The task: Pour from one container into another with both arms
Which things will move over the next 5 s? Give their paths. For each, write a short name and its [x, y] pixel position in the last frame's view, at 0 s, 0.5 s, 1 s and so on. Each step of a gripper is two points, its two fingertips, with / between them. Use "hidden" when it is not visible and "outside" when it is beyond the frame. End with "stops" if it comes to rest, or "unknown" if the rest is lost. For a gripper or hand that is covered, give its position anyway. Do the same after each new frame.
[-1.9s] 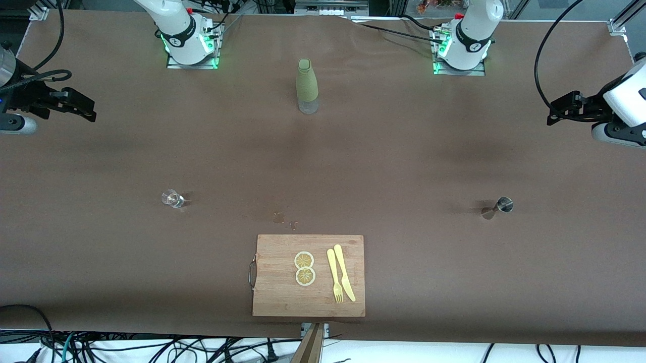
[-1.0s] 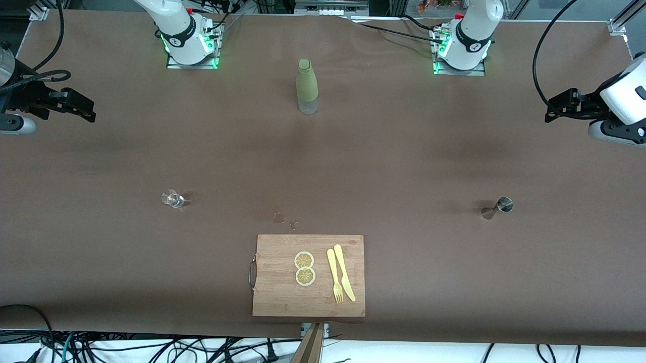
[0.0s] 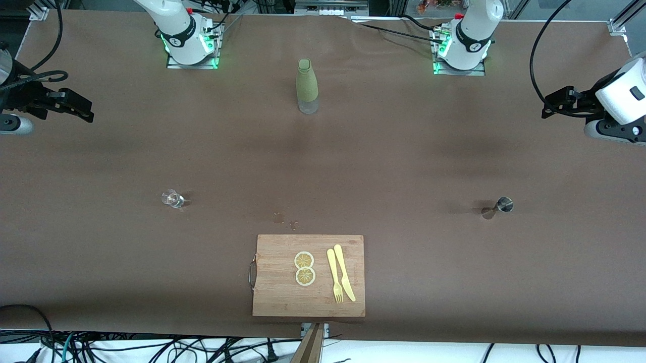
robot's right gripper: [46, 115]/[89, 118] [46, 115]/[89, 118] [46, 115]/[89, 118] [44, 115]/[87, 118] [18, 117]/[62, 116] [12, 130]/[54, 122] [28, 138]/[68, 131] [24, 143]/[60, 128] [56, 166]/[79, 142] [92, 182]/[103, 155] [129, 195]/[133, 168]

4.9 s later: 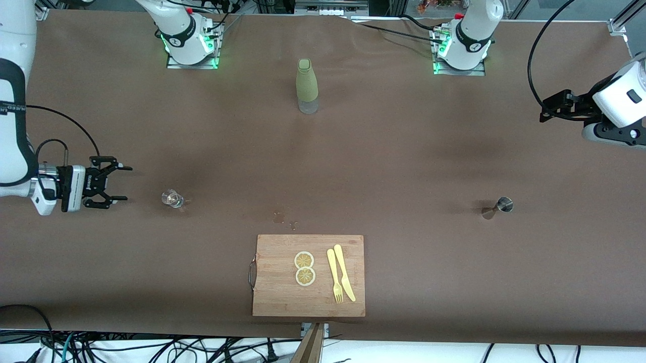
robot's left gripper: [542, 118]/[583, 125] [542, 118]/[582, 125] [542, 118]/[582, 125] [542, 118]/[582, 125] [542, 121]/[583, 128] [557, 153]/[594, 161] [549, 172]/[570, 193] [521, 188]/[530, 213] [510, 193]/[517, 220] [493, 201]/[499, 227] [490, 205]/[497, 228]
robot's right gripper: [126, 194]/[130, 166] [142, 201]/[146, 175] [150, 206]/[154, 180] [155, 209]/[160, 183] [160, 208]/[164, 181] [161, 207]/[165, 180] [168, 204]/[171, 178] [174, 206]/[177, 180] [180, 205]/[182, 179] stops

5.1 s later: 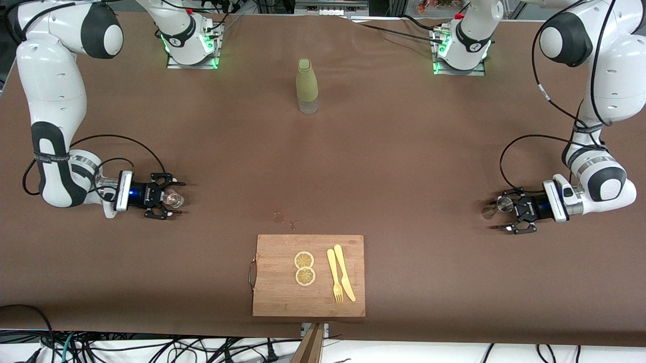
small clear glass: [173, 199] [173, 199] [173, 199] [173, 199] [171, 201] [172, 207] [186, 216] [203, 225] [226, 224] [239, 219] [245, 215]
metal jigger: [498, 208] [498, 208] [498, 210] [498, 211] [496, 212] [469, 216] [405, 216] [338, 203] [300, 199] [285, 203] [278, 207]
robot's left gripper: [490, 205]/[497, 228] [490, 206]/[495, 224] [491, 210]/[494, 220] [492, 212]/[493, 218] [494, 214]/[496, 220] [467, 216]/[468, 223] [404, 216]/[404, 223] [335, 202]/[335, 208] [299, 196]/[300, 202] [288, 201]/[289, 207] [280, 206]/[282, 212]
robot's right gripper: [181, 208]/[185, 182] [184, 207]/[187, 187] [186, 207]/[189, 187] [188, 204]/[190, 192] [187, 206]/[189, 195] [188, 211]/[190, 200] [202, 220]/[203, 209] [220, 231]/[221, 220] [243, 228]/[244, 217] [253, 223]/[253, 211] [256, 219]/[257, 207]

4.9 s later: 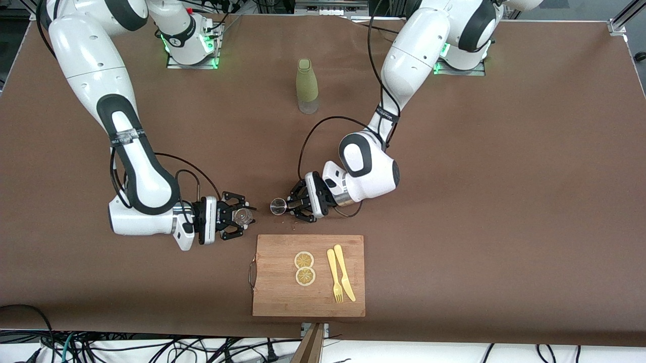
small clear glass: [243, 216] [248, 213] [250, 211] [252, 209] [256, 206] [257, 206] [258, 206] [261, 205] [261, 205] [258, 206] [256, 208]
robot's right gripper: [255, 219]/[256, 207] [257, 217]/[258, 205] [258, 214]/[259, 202] [259, 213]/[259, 201] stops

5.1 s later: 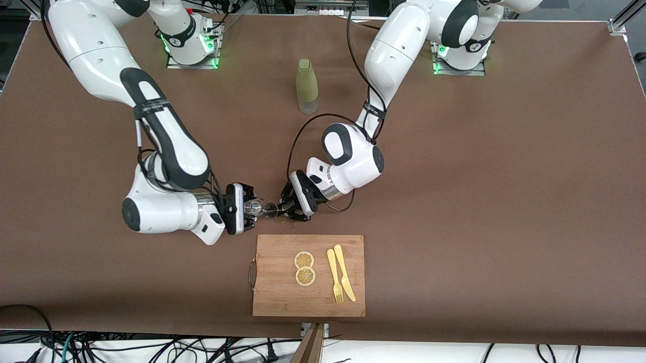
small clear glass: [255, 208] [233, 214] [208, 210] [192, 204] [189, 203] [186, 202] stops
metal jigger: [272, 211] [281, 219] [327, 218] [382, 198] [419, 188] [456, 177] [488, 168] stops
robot's left gripper: [276, 209]/[278, 214] [282, 217]/[285, 223] [321, 215]/[321, 222] [388, 194]/[386, 200] [457, 177]/[454, 182] [487, 168]/[484, 173] [484, 166]/[481, 171] [486, 164]/[480, 174] [513, 177]/[504, 199] [592, 184]/[592, 208] [619, 168]/[618, 196]
robot's right gripper: [261, 211]/[261, 199] [243, 218]/[243, 206] [223, 214]/[222, 203] [206, 205]/[204, 195] [201, 203]/[201, 193] [197, 207]/[198, 193] [186, 212]/[187, 189] [151, 219]/[154, 192] [106, 229]/[115, 200] [74, 207]/[100, 185] [56, 136]/[92, 131]

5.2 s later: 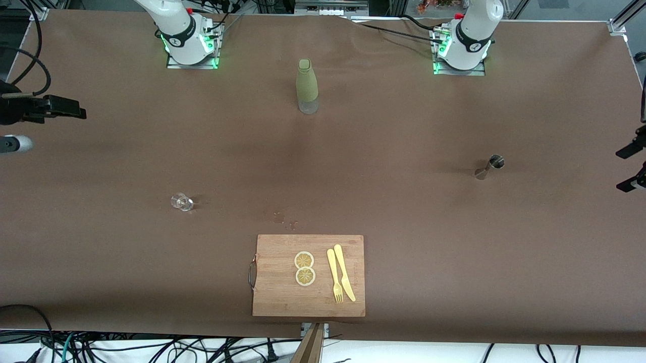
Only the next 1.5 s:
robot's left gripper: [620, 159]/[622, 189] [594, 141]/[617, 176] [564, 125]/[599, 149] [533, 106]/[573, 115]
robot's right gripper: [45, 118]/[83, 114] [19, 117]/[66, 114] [27, 117]/[74, 116] [36, 120]/[81, 120]

